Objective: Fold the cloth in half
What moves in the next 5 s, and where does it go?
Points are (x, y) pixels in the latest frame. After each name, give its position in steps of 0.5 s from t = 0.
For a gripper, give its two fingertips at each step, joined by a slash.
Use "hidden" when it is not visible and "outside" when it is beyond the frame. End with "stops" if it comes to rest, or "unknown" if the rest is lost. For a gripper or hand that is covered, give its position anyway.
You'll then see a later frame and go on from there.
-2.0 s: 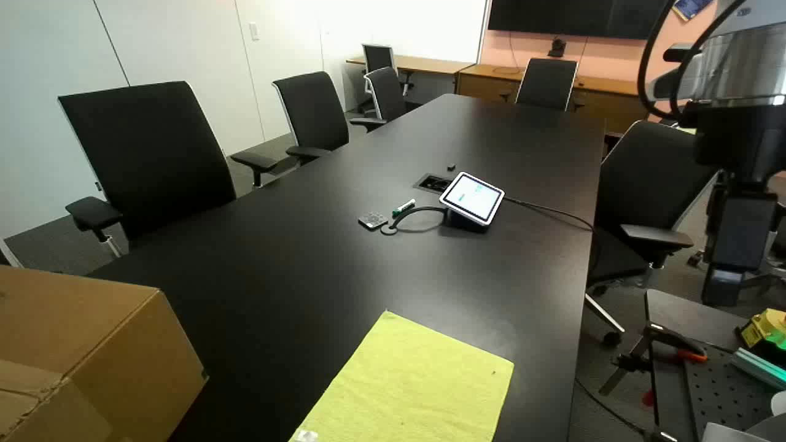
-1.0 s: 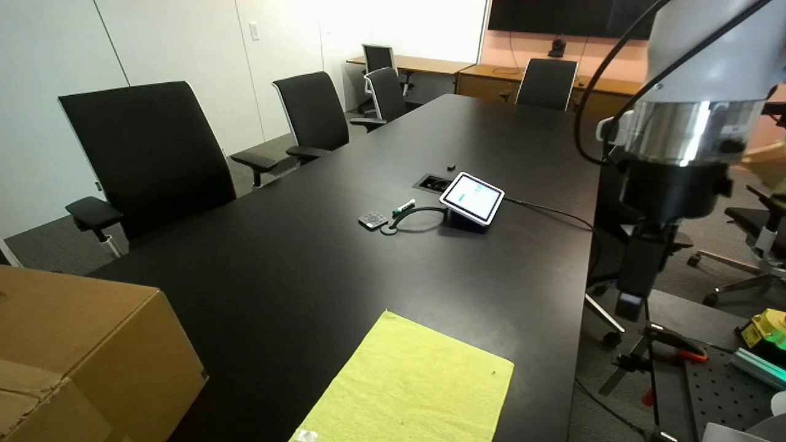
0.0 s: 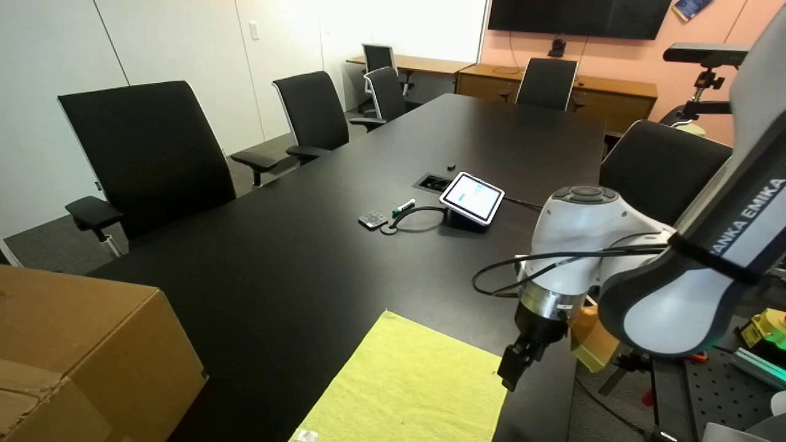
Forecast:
yellow cloth: (411, 405) (411, 405) (411, 405) (411, 405) (411, 404) (411, 404) (410, 402) (400, 400) (387, 397) stops
gripper: (533, 358)/(509, 386) (506, 360)/(481, 385) (503, 359)/(480, 385) (502, 364)/(480, 390) (491, 371)/(480, 384) (491, 374)/(485, 382) (486, 382)/(483, 386) (456, 365)/(452, 367) (419, 328)/(413, 329) (393, 315)/(387, 316) (403, 346)/(387, 353)

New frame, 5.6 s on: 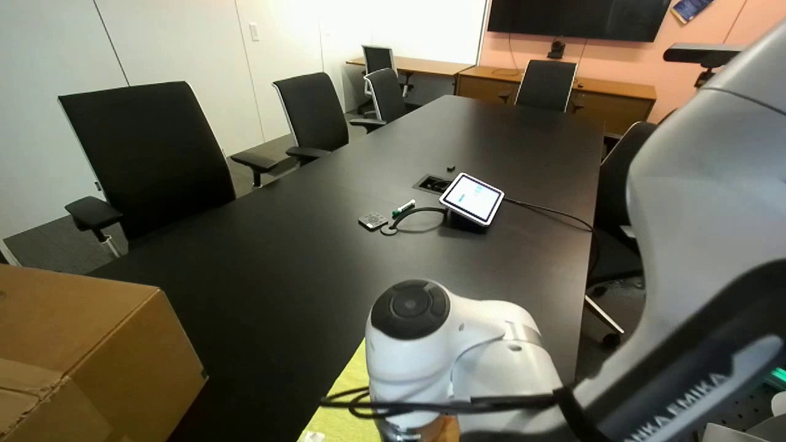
gripper: (424, 438)/outside outside outside outside outside outside outside outside outside outside outside

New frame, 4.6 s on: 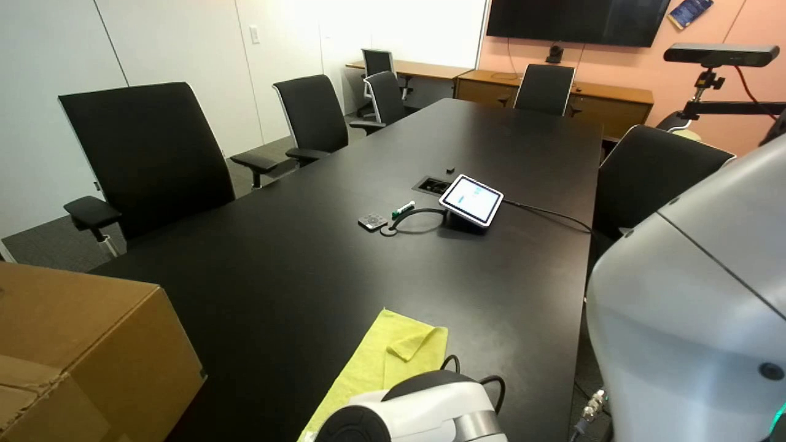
yellow cloth: (383, 397) (383, 397) (383, 397) (383, 397) (381, 397) (367, 395) (354, 391) (346, 388) stops
gripper: outside outside outside outside outside outside (322, 437)/(316, 441) (291, 391)/(285, 393) (307, 360)/(301, 362) (301, 337)/(271, 345) (312, 322)/(257, 336)

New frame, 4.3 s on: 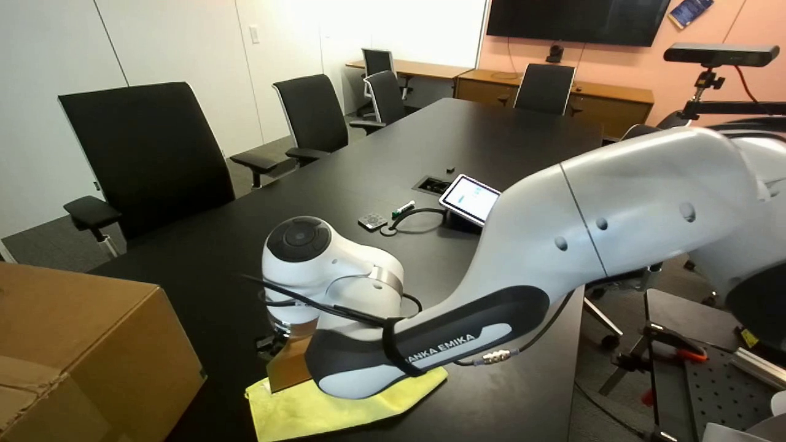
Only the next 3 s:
gripper: (308, 349)/(289, 356) (299, 320)/(249, 332) (338, 327)/(278, 347) (404, 323)/(336, 347) (521, 299)/(455, 324) (641, 275)/(582, 300) (696, 256)/(644, 279)

